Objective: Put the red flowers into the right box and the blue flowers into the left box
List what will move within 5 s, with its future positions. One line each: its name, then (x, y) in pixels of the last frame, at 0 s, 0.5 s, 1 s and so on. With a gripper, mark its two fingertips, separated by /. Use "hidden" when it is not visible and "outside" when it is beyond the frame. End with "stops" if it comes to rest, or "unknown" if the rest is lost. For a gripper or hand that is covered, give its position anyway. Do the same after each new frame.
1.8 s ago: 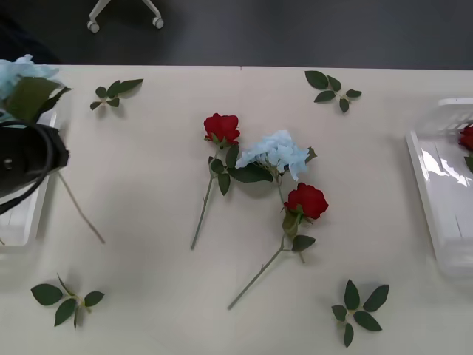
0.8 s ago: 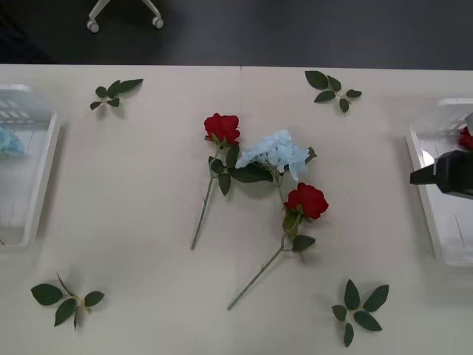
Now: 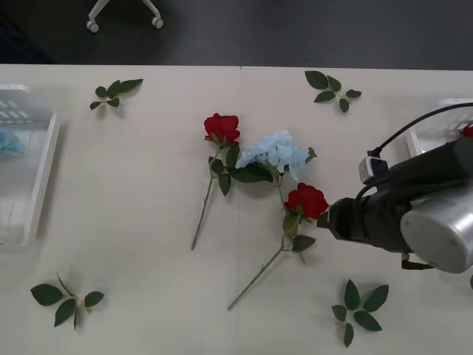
light blue hydrangea: hidden (6, 127) (44, 143) (63, 170) (65, 176) stops
red rose: (292, 229) (292, 229) (292, 229) (292, 229) (292, 229) (292, 230) (301, 231) (339, 212) (386, 171) (437, 136) hidden
red rose: (219, 162) (219, 162) (219, 162) (219, 162) (219, 162) (219, 162) (219, 162) (218, 161) (215, 159) (212, 144) (214, 118)
robot's left gripper: outside outside (59, 162)/(21, 181) (126, 187)/(84, 193) (186, 188)/(144, 186) (218, 177)/(178, 176) (227, 180)/(189, 175) (220, 182)/(192, 178) (206, 180)/(206, 180) (207, 165)/(207, 165) (202, 148)/(202, 148)
robot's right gripper: (322, 221)/(367, 229) (282, 252)/(327, 259) (262, 253)/(303, 268) (266, 248)/(303, 268) (265, 242)/(302, 261) (275, 244)/(291, 252) (282, 248)/(283, 248) (322, 226)/(323, 226) (377, 179)/(378, 180) (435, 152)/(436, 152) outside

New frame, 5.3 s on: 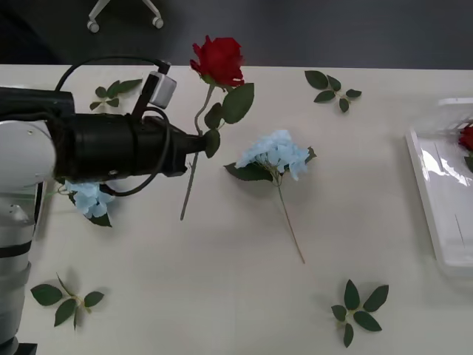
red rose: (216, 101) (205, 87) (189, 81) (210, 73) (221, 71) stops
robot's left gripper: (203, 143)/(203, 143) (198, 152)/(198, 151) (175, 154)/(175, 153) (207, 145)/(207, 145) (213, 141)/(213, 141) stops
robot's right gripper: outside outside outside outside outside outside outside (361, 186)/(380, 164) (303, 209)/(322, 182) (255, 215)/(274, 186) (212, 207)/(233, 180)

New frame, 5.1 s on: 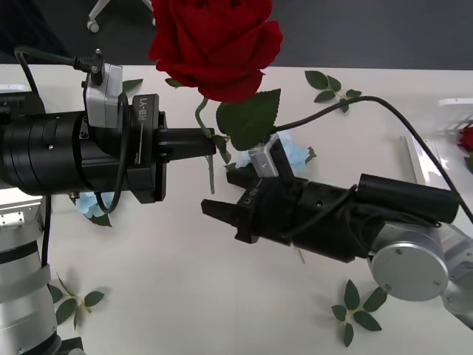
red rose: (221, 70) (221, 70) (221, 70) (233, 70) (277, 68) (321, 66) (402, 82) (455, 96) hidden hidden hidden
robot's left gripper: (213, 141)/(213, 141) (213, 141)/(213, 141) (213, 141)/(213, 141) (213, 141)/(213, 141) (213, 149)/(212, 133) (215, 177)/(211, 109) (215, 177)/(211, 109) (215, 177)/(211, 109) (208, 159)/(193, 95) (125, 188)/(109, 124) (81, 208)/(68, 144)
robot's right gripper: (202, 202)/(224, 177) (182, 205)/(204, 179) (170, 188)/(195, 163) (182, 168)/(187, 164) (186, 168)/(187, 168) (223, 164)/(224, 163) (310, 160)/(310, 159) (418, 157)/(419, 157) outside outside outside

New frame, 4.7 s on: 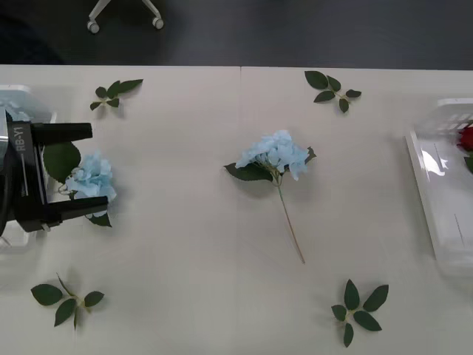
robot's left gripper: (104, 198)/(90, 134) (77, 208)/(63, 144) (87, 212)/(72, 155) (94, 216)/(80, 160) stops
robot's right gripper: outside outside outside outside outside outside (363, 193)/(386, 190) (282, 213)/(307, 206) (269, 220)/(296, 214) (278, 212)/(305, 207) (274, 205)/(300, 200)

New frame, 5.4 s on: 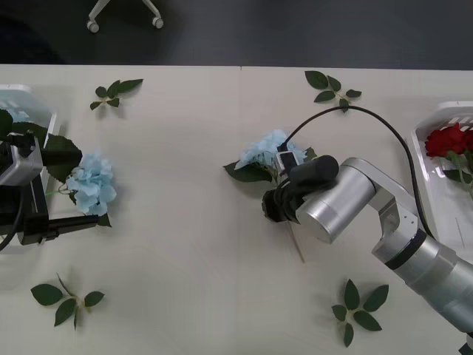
light blue hydrangea: (272, 170) (272, 173) (291, 148) (314, 117) (337, 86) (292, 76) (230, 72) (185, 82) (149, 96) (132, 99) (129, 99)
robot's left gripper: (94, 216)/(80, 160) (94, 216)/(80, 160) (94, 216)/(80, 160) (94, 216)/(80, 160) (105, 215)/(89, 159) (108, 215)/(92, 159) (104, 210)/(101, 162) (132, 229)/(137, 181) (170, 230)/(174, 181) (184, 222)/(185, 187) (183, 201)/(183, 201)
robot's right gripper: (265, 206)/(291, 200) (280, 205)/(280, 205) (280, 196)/(280, 196) (301, 167)/(301, 167) (314, 152)/(314, 152) (298, 143)/(298, 143) (213, 154)/(213, 154) (184, 166)/(184, 166) (156, 169)/(156, 169) (140, 169)/(140, 169) (139, 169)/(140, 168)

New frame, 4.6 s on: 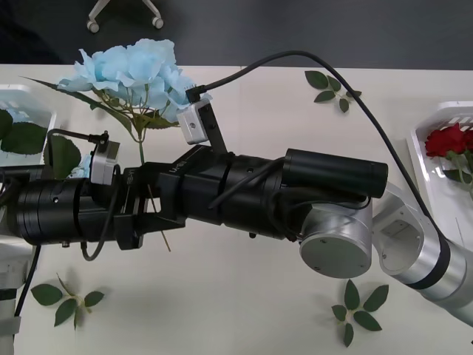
light blue hydrangea: (131, 98) (129, 99) (124, 106) (67, 95) (14, 119) hidden hidden hidden hidden hidden hidden
robot's left gripper: (184, 216)/(185, 190) (181, 202)/(181, 201) (176, 201)/(176, 200) (129, 187)/(129, 186) (31, 186)/(31, 186) outside outside outside outside outside (29, 178)/(1, 154)
robot's right gripper: (140, 169)/(140, 169) (136, 171)/(145, 165) (144, 166)/(180, 140) (225, 201)/(256, 170) (285, 216)/(314, 185) (342, 190)/(355, 156) (366, 193)/(365, 147) (366, 191)/(365, 146) (363, 194)/(361, 149) stops

